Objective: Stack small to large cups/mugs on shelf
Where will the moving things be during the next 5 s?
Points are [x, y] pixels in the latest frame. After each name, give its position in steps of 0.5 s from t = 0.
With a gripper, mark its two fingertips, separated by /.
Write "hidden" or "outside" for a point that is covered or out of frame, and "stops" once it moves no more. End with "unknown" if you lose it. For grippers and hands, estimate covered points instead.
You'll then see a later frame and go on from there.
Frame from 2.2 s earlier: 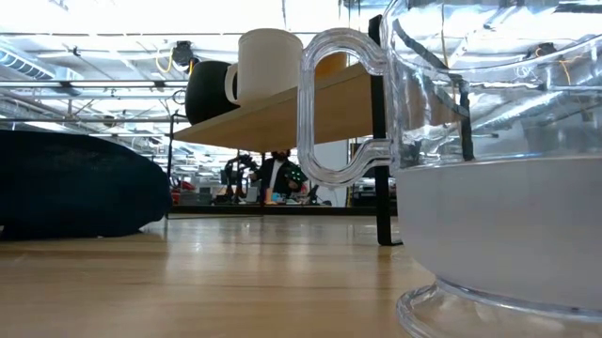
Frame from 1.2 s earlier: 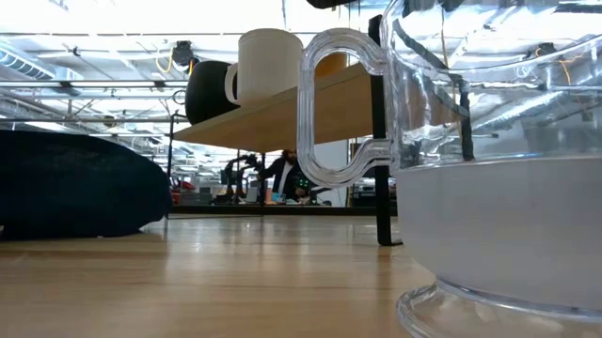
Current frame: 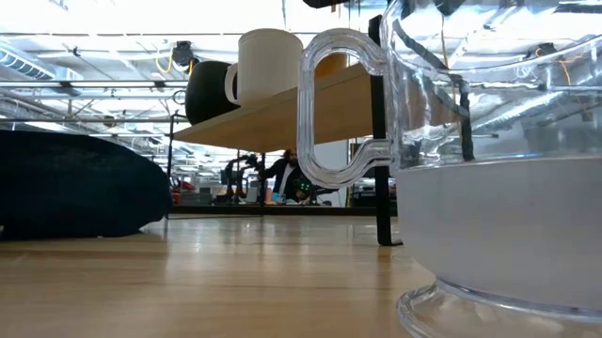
beige ribbed cup: hidden hidden hidden hidden hidden [300, 3] [316, 12] [329, 21] [339, 26] [344, 26] [348, 27]
robot's left gripper: outside outside outside outside outside [297, 1]/outside [305, 12]/outside [320, 34]/[354, 3] [330, 53]/[365, 24] [338, 60]/[374, 30] [337, 80]/[378, 41]

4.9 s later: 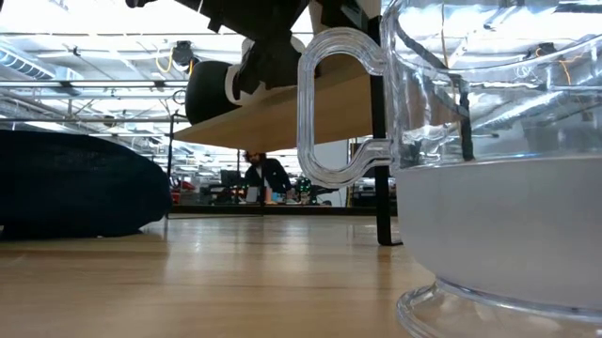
beige ribbed cup: [346, 27] [354, 28] [356, 28] [357, 28] stops
robot's left gripper: [338, 78]/[379, 39] [346, 77]/[386, 35] [344, 86]/[390, 39] [346, 81]/[391, 32] [341, 54]/outside [325, 56]/[369, 3] [314, 14]/outside outside outside outside outside

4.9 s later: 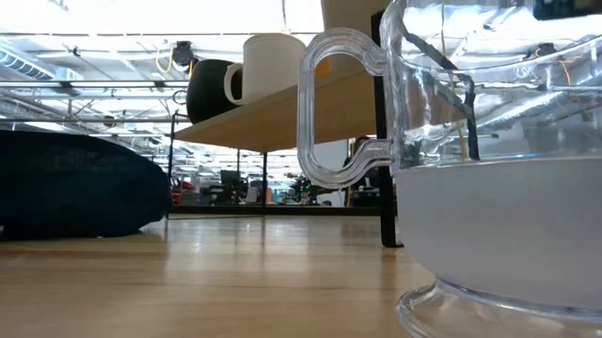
clear footed mug: [489, 164] [489, 164] [489, 164] [489, 164] [489, 164] [489, 164] [498, 146] [513, 114] [525, 89] hidden hidden
robot's left gripper: outside outside [194, 88]/outside [245, 107]/[243, 16] [272, 119]/outside [294, 104]/outside [369, 115]/outside [389, 86]/[400, 56] outside outside outside

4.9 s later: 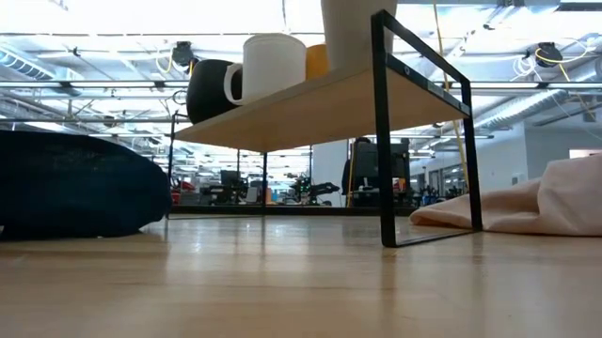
robot's right gripper: outside outside outside outside outside outside outside outside outside outside [388, 1]/[385, 35]

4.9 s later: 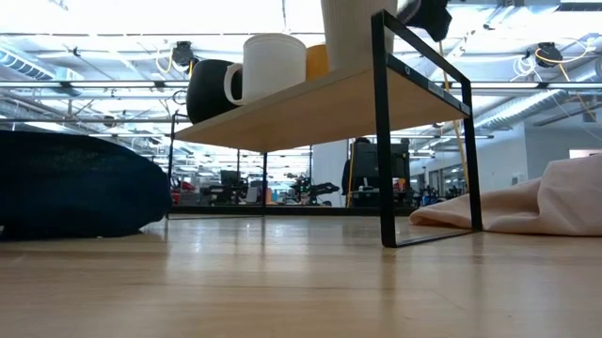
clear footed mug: [401, 4] [415, 3] [431, 11] [428, 24] [414, 38] [396, 49] [390, 52] [389, 53] [388, 55] stops
robot's right gripper: outside/[381, 29] outside/[401, 25] [439, 10]/[417, 42] [437, 30]/[411, 60] [421, 35]/[395, 66] [395, 68]/[374, 95] [402, 81]/[377, 106] [398, 97]/[375, 117] [399, 120]/[378, 133] [399, 123]/[379, 136] [395, 117]/[379, 137]

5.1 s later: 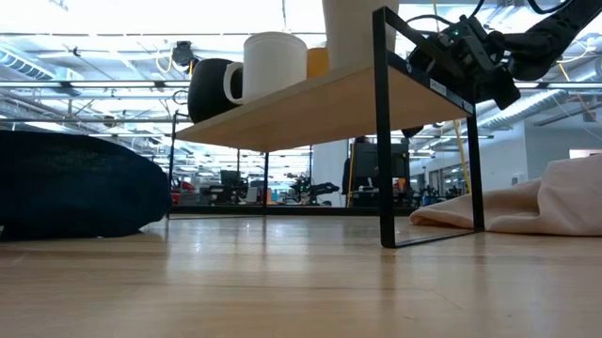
beige ribbed cup: [361, 30] [369, 28] [377, 26] [378, 26] [383, 25] stops
wooden shelf with black frame: [327, 120] [335, 119] [342, 118] [343, 118] [348, 118] stops
white mug: [272, 69] [277, 68] [282, 67] [283, 66] [287, 65] stops
black rounded mug: [215, 92] [221, 91] [225, 90] [226, 90] [230, 90] stops
orange cup: [327, 70] [332, 70] [337, 69] [338, 69] [342, 68] stops
robot's right gripper: [394, 117]/[378, 137] [407, 106]/[382, 130] [411, 105]/[381, 127] [410, 101]/[375, 128] [415, 87]/[379, 115] [419, 81]/[382, 111] [429, 44]/[392, 78] outside/[410, 18] outside outside outside

